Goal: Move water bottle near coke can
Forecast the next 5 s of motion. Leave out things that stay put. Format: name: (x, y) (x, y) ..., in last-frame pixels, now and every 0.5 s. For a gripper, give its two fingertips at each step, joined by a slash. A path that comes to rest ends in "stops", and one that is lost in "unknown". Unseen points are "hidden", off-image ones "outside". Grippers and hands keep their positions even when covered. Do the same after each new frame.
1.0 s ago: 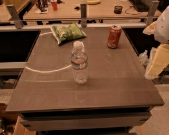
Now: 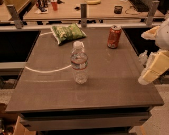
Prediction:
robot gripper: (140, 82)/(142, 36) (131, 88)/(137, 42) (122, 94)/(133, 48) (115, 99)/(130, 53) (112, 99)/(132, 55) (101, 100)/(127, 60) (91, 99)/(120, 61) (83, 94)/(112, 59) (76, 90)/(103, 58) (72, 84)/(95, 58) (72, 76)/(90, 59)

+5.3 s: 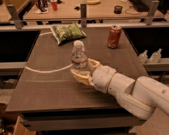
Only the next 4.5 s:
clear plastic water bottle: (80, 62) (92, 61) (104, 60) (118, 57) (136, 51) (136, 49) (138, 44) (128, 44) (123, 42) (121, 41)
robot gripper: (72, 71)/(86, 60) (84, 69)/(99, 59) (95, 67)/(111, 59) (109, 63)/(125, 57) (125, 55)/(143, 52) (125, 53)/(143, 50) (127, 49)/(144, 46) (118, 48)/(133, 45) (114, 46)/(128, 43) (113, 44)/(127, 41)

